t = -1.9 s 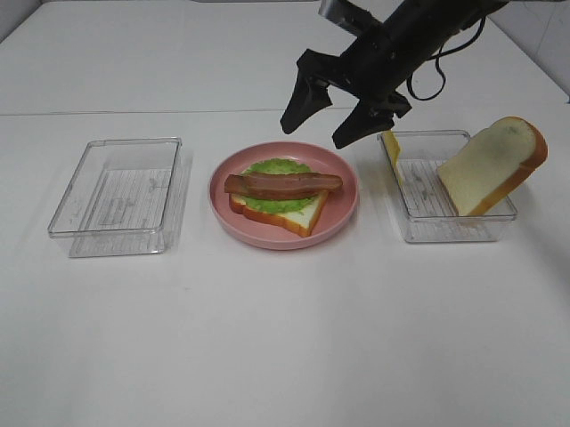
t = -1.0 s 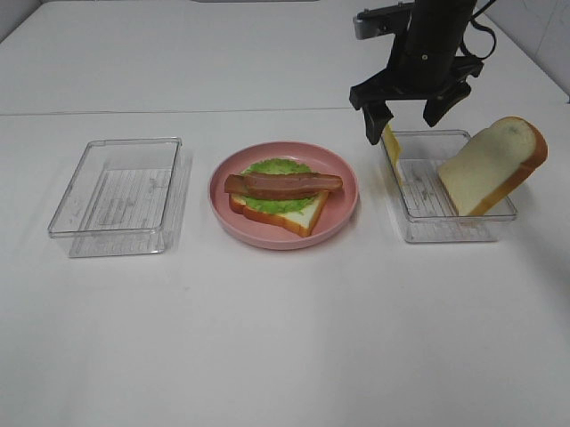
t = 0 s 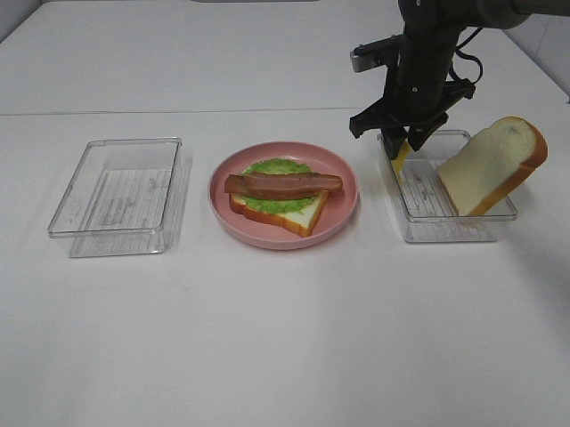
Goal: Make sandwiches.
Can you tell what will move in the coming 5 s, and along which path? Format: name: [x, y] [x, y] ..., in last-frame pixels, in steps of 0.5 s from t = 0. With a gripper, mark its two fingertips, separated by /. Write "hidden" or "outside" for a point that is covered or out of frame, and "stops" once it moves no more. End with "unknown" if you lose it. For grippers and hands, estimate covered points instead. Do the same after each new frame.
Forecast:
yellow cheese slice: [400, 152] [399, 123] [383, 100] [327, 123] [272, 146] [261, 167] [274, 181] [278, 186] stops
black robot gripper: [393, 159]/[415, 149] [397, 125]/[411, 118] [382, 100]/[390, 95] [327, 120]/[333, 119] [271, 140]/[277, 143] [263, 161]/[271, 164] [276, 167]/[302, 174] [293, 138]/[341, 144] [384, 106]/[448, 110] [480, 96]/[548, 105] [498, 130]/[558, 152]

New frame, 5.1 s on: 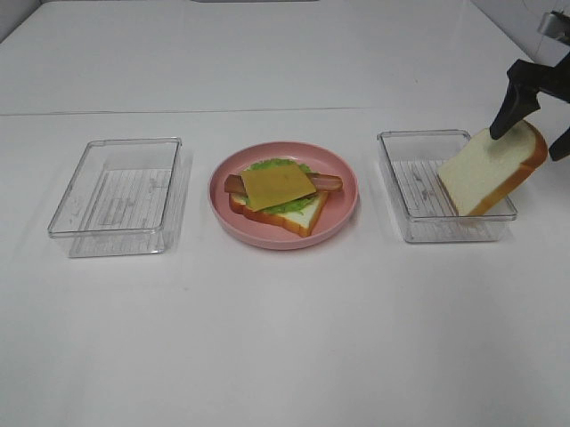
white bread slice: [493, 166] [488, 164] [486, 116] [387, 80] [290, 111] [267, 147] [273, 166] [280, 173] stops
black robot gripper: [494, 137]/[554, 159] [498, 143]/[536, 153] [504, 101]/[529, 102] [409, 63]/[433, 69] [311, 95]/[332, 104] [284, 133]/[305, 142] [289, 154]/[314, 163] [293, 157]/[330, 173] [318, 148]/[373, 166] [396, 114]/[464, 113] outside

